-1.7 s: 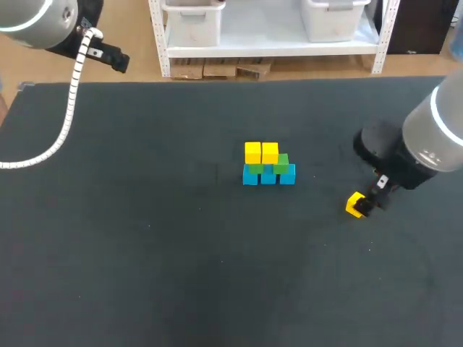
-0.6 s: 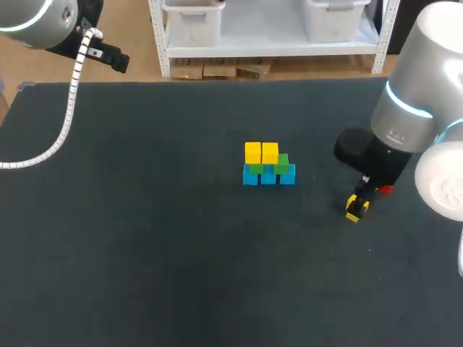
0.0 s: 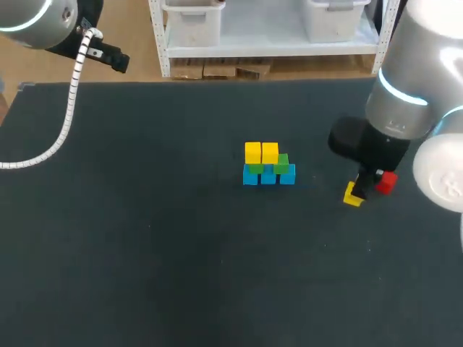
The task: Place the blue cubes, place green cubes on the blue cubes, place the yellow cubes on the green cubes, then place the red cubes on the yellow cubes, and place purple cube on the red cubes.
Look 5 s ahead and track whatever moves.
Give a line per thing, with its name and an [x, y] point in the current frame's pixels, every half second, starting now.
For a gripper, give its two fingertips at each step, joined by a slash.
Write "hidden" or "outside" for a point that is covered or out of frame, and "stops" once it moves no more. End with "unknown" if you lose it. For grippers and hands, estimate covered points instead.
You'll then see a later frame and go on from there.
yellow cube: [354, 193] [342, 172] [329, 151] [315, 148] [303, 153] [294, 151] [289, 149] [287, 149] stops
robot's right gripper: [357, 200]/[361, 189] [360, 161]/[362, 149] [337, 147]/[335, 136] [321, 149]/[319, 140] [307, 156]/[304, 147] [298, 153]/[295, 145] [293, 150]/[291, 142] [291, 150]/[289, 143] stops

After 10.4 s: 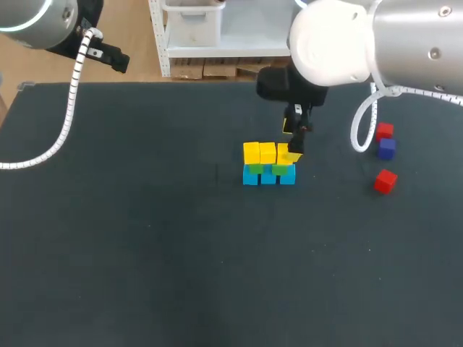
robot's right gripper: [292, 160]/[289, 133] [291, 154]/[289, 142] [290, 154]/[288, 142] [290, 155]/[288, 142] [290, 155]/[287, 143] [290, 157]/[287, 140] [302, 147]/[301, 120] [333, 131]/[346, 106] [359, 132]/[383, 110] [365, 135]/[395, 117] [362, 128]/[398, 125]

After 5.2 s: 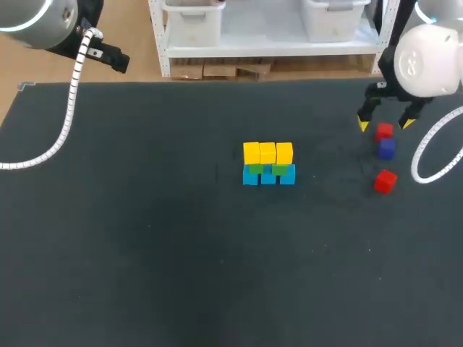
red cube: [384, 132] [384, 132] [384, 132] [384, 132] [384, 132] [382, 132] [378, 121] [366, 106] [349, 99] [326, 97] [322, 98]
robot's right gripper: [365, 129]/[401, 127] [369, 132]/[390, 131] [373, 132]/[391, 130] [369, 133]/[403, 129] [366, 138]/[403, 135] [375, 139]/[391, 137] [374, 127]/[387, 123] [372, 110]/[382, 103] [356, 107]/[362, 97] [331, 107]/[333, 95] [329, 107]/[331, 95]

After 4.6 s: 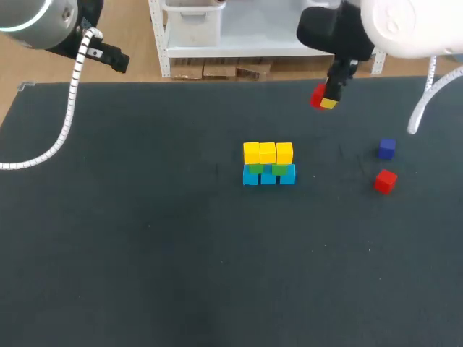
red cube: [321, 97] [322, 98] [307, 105] [288, 114] [278, 123] [277, 134] [279, 137] [278, 133] [276, 133] [275, 137] [276, 141]
robot's right gripper: [327, 105]/[330, 93] [329, 107]/[331, 95] [315, 115]/[313, 103] [294, 116]/[291, 105] [284, 127]/[280, 116] [288, 138]/[284, 127] [289, 144]/[285, 132] [290, 137]/[284, 125] [285, 139]/[280, 128] [284, 143]/[279, 132] [285, 146]/[280, 135]

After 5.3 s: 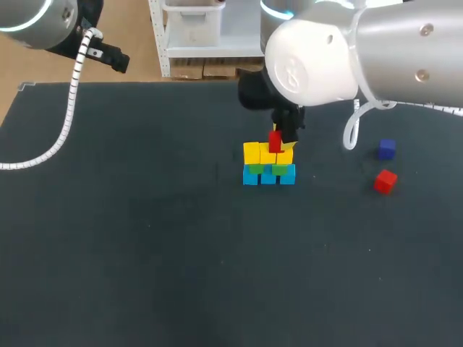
red cube: [276, 142] [277, 142] [273, 141] [270, 140] [264, 140] [260, 140] stops
robot's right gripper: [286, 147]/[281, 136] [286, 148]/[281, 137] [286, 148]/[280, 136] [282, 145]/[276, 134] [272, 145]/[266, 134] [268, 145]/[262, 134] [268, 147]/[262, 135] [270, 148]/[263, 136] [272, 152]/[260, 132] [269, 154]/[257, 129] [253, 161]/[244, 130]

